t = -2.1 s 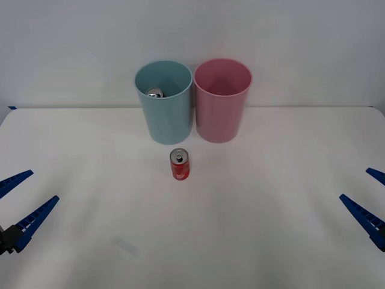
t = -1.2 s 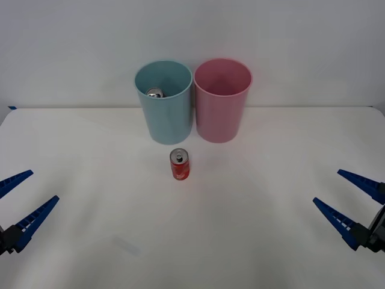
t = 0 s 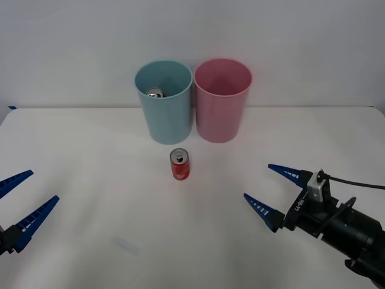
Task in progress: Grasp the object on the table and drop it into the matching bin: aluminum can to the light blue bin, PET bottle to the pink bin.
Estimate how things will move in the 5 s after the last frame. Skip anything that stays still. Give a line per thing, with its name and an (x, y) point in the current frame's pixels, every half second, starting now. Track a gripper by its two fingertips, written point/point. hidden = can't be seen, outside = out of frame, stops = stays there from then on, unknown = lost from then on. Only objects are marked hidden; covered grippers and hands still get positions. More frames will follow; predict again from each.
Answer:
red soda can: (180, 164) (180, 164) (180, 164) (180, 164) (180, 164) (180, 164) (180, 164) (185, 161) (197, 159) (208, 149) (217, 125)
robot's right gripper: (247, 195)/(269, 169) (220, 194)/(241, 168) (194, 189)/(216, 165) (176, 183)/(198, 161) (165, 176)/(187, 156) (166, 173)/(185, 156) (174, 163)/(176, 161) (177, 159)/(179, 158) (190, 157)/(192, 155) (203, 149)/(205, 147) (209, 121)/(212, 119)

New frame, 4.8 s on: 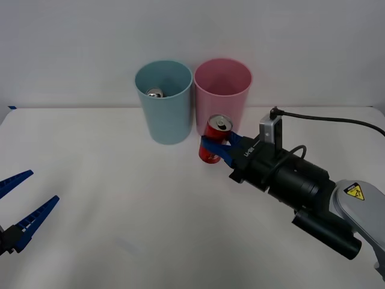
red soda can: (215, 139) (219, 105) (206, 67) (184, 48) (168, 42) (165, 50) (165, 62) (166, 77) (166, 84) stops
robot's right gripper: (207, 134)/(209, 133) (209, 99)/(211, 97) (197, 61)/(199, 60) (175, 44)/(177, 43) (159, 38)/(161, 37) (156, 41)/(161, 39) (142, 48)/(172, 35) (157, 62)/(186, 45) (188, 95)/(215, 71) (237, 138)/(259, 108) (277, 177)/(298, 144)

